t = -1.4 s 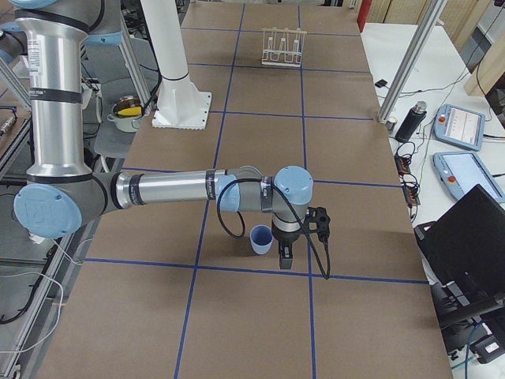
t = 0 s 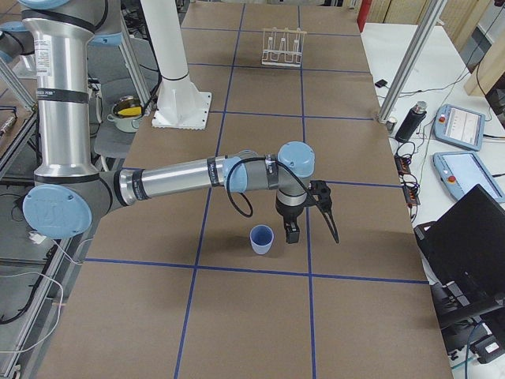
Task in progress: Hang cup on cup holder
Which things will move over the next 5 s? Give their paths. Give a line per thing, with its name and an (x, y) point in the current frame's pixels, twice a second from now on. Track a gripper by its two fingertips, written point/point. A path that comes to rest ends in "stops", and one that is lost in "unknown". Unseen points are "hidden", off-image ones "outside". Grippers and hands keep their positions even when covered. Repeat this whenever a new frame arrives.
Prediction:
light blue cup: (261, 239) (261, 239) (261, 239) (261, 239) (261, 239) (261, 238) (260, 228) (260, 222) hidden hidden hidden
robot's left gripper: outside/(281, 1) outside/(282, 0) outside outside outside outside outside outside outside/(296, 1) (301, 9)/(301, 10) (301, 13)/(303, 6)
robot's right gripper: (284, 215)/(290, 240) (270, 215)/(276, 240) (260, 225)/(266, 249) (257, 235)/(261, 259) (262, 237)/(267, 261) (264, 240)/(268, 260) (261, 242)/(262, 243) (268, 199)/(268, 200) (292, 135)/(292, 137) (290, 92)/(291, 93) (275, 68)/(276, 69)

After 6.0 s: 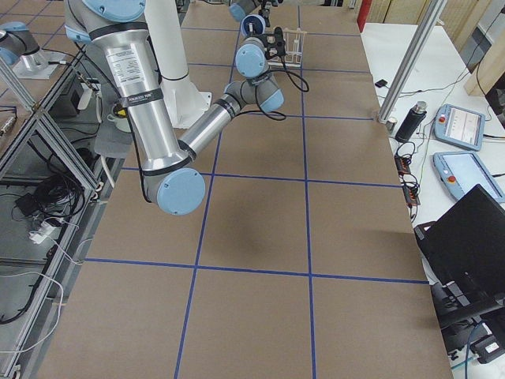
light blue cup: (253, 26) (251, 20) (249, 16) (248, 17) (247, 17) (247, 17) (246, 17) (245, 18) (245, 19) (245, 20) (254, 24)
robot's left gripper: (270, 25)/(276, 7) (257, 22)/(264, 0) (253, 21)/outside (249, 21)/outside (246, 22)/outside (245, 21)/outside (246, 21)/(253, 1) (245, 20)/(251, 4) (244, 20)/(250, 3) (243, 20)/(249, 3) (248, 24)/(253, 8)
robot's right gripper: (255, 38)/(256, 39) (254, 30)/(254, 31) (251, 27)/(251, 28) (251, 27)/(251, 28) (250, 28)/(250, 29) (249, 28)/(249, 30) (248, 28)/(248, 29) (248, 28)/(248, 29) (247, 24)/(250, 38) (244, 34)/(250, 57) (258, 49)/(264, 73)

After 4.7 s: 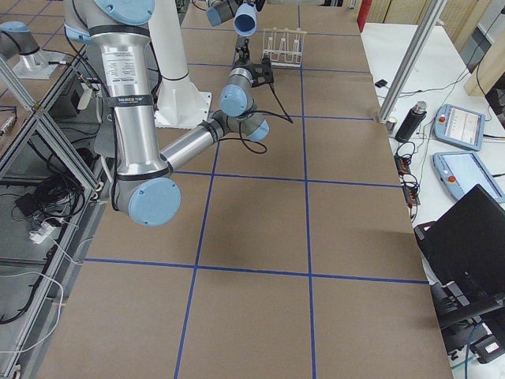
light blue cup: (245, 21) (260, 27) (272, 29) (277, 22) (283, 15) (288, 14) (291, 21) (299, 27) (304, 31) (302, 33) (300, 37)
robot's left gripper: (244, 21)/(250, 4) (256, 26)/(259, 11) (275, 28)/(277, 17) (285, 15)/(287, 10) (287, 2)/(287, 4) outside/(286, 5) (292, 8)/(292, 15) (303, 15)/(304, 22) (307, 20)/(308, 27) (305, 22)/(305, 29) (303, 24)/(303, 32)
robot's right gripper: (247, 40)/(253, 64) (277, 59)/(283, 83) (322, 82)/(328, 107) (346, 115)/(353, 138) (357, 144)/(364, 164) (339, 170)/(349, 190) (320, 186)/(329, 208) (311, 193)/(318, 215) stops

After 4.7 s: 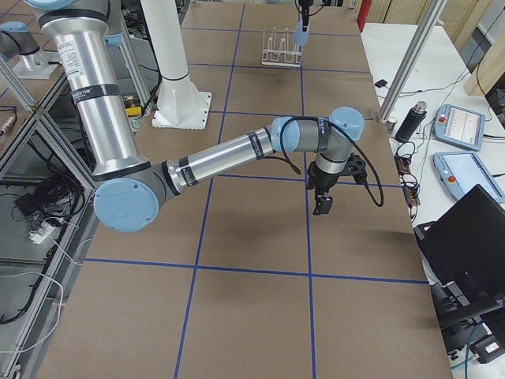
light blue cup: (301, 34) (299, 40) (297, 46) (296, 51) stops
robot's left gripper: (304, 23)/(304, 30) (301, 27)/(301, 34) (302, 32)/(302, 39) (302, 27)/(301, 35) (307, 6)/(305, 14) outside outside stops
robot's right gripper: (309, 190)/(315, 213) (309, 190)/(315, 213) (309, 190)/(315, 213) (305, 190)/(311, 214) (304, 193)/(309, 216) (297, 202)/(301, 227) (288, 216)/(288, 242) (278, 230)/(278, 259) (278, 234)/(278, 262) (277, 238)/(277, 267) (278, 241)/(278, 270)

